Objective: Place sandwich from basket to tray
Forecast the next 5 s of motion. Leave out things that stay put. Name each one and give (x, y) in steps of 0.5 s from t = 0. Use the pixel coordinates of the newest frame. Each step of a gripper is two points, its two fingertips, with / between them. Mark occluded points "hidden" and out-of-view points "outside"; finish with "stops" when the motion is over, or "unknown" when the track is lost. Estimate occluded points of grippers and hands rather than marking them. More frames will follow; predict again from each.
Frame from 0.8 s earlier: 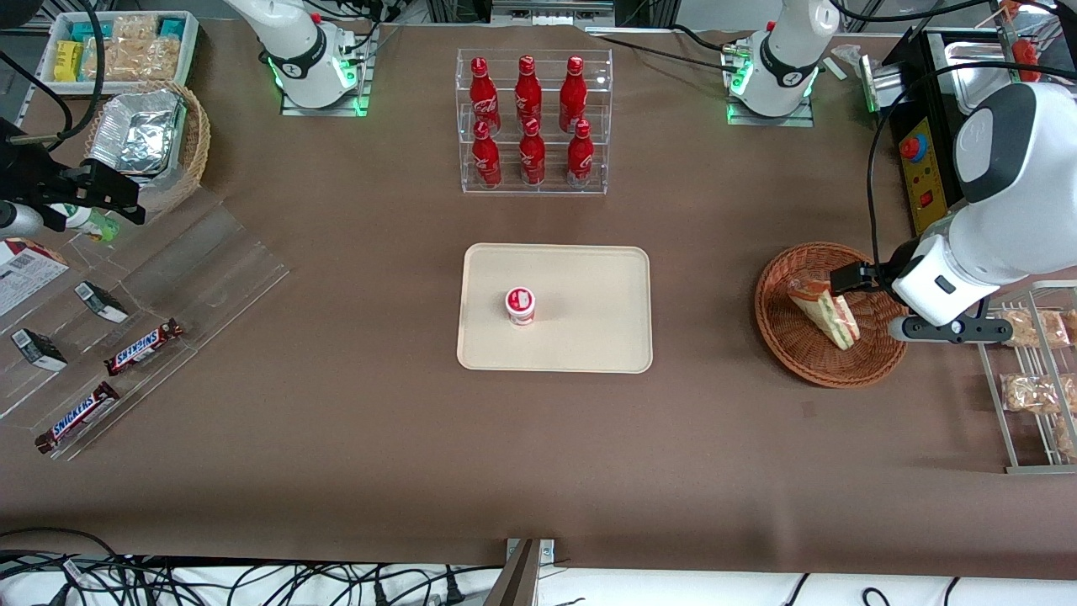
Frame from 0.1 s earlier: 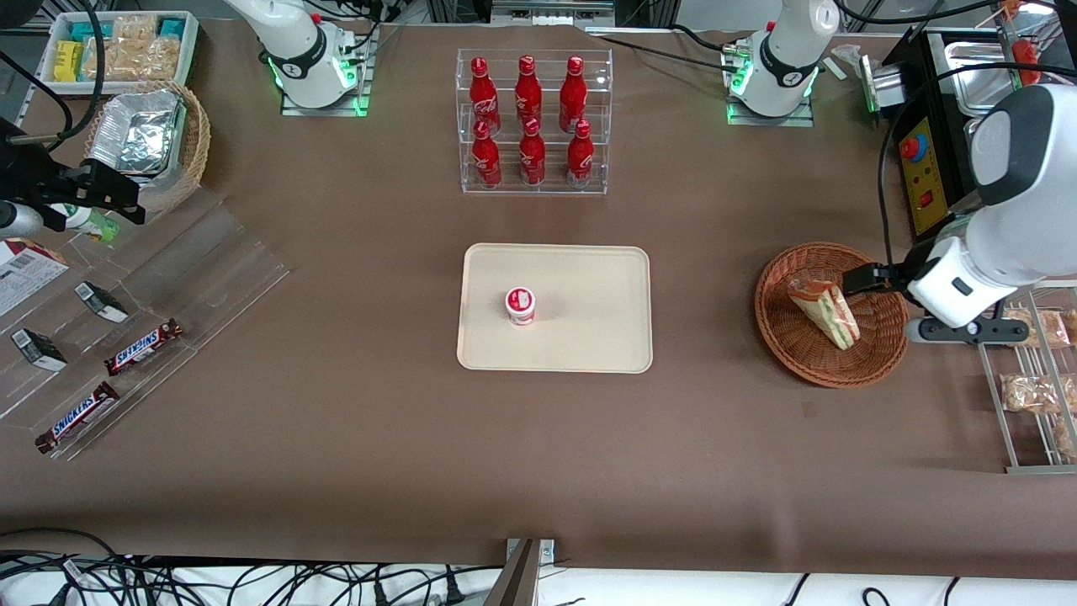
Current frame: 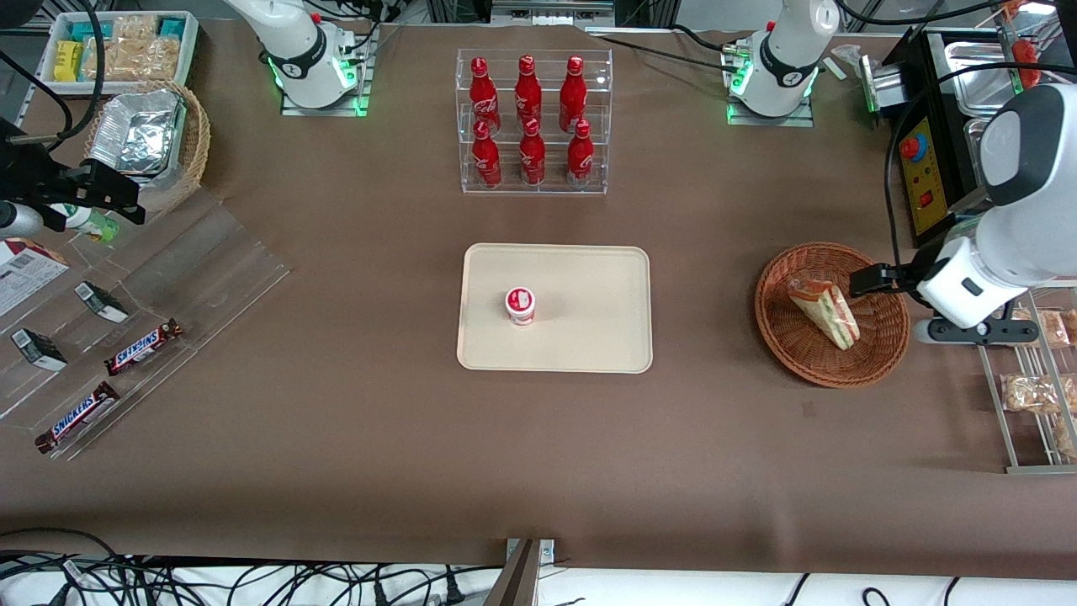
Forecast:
wrapped triangular sandwich: (825, 313) (825, 313) (825, 313) (825, 313) (825, 313) (825, 313) (825, 313) (823, 309) (760, 297) (690, 297) (633, 304)
gripper: (854, 292)/(914, 292) (853, 314)/(904, 289) (829, 332)/(874, 304) (815, 329)/(854, 300) (809, 322)/(847, 293) (819, 316)/(838, 301) (826, 314)/(837, 306) (845, 300)/(858, 296) (759, 293)/(773, 291) (661, 276)/(675, 277) (612, 288)/(625, 288)

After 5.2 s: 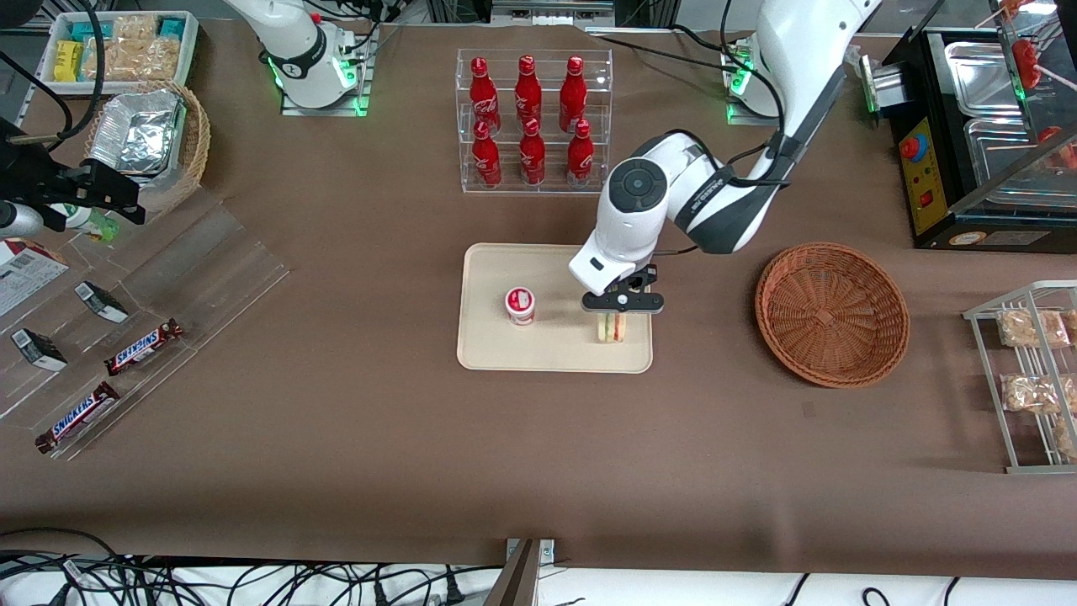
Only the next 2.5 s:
gripper: (606, 292)/(619, 292) (597, 302)/(609, 301) (592, 302)/(610, 301) (582, 299)/(627, 294) (607, 289)/(659, 278) (662, 313)/(718, 298)

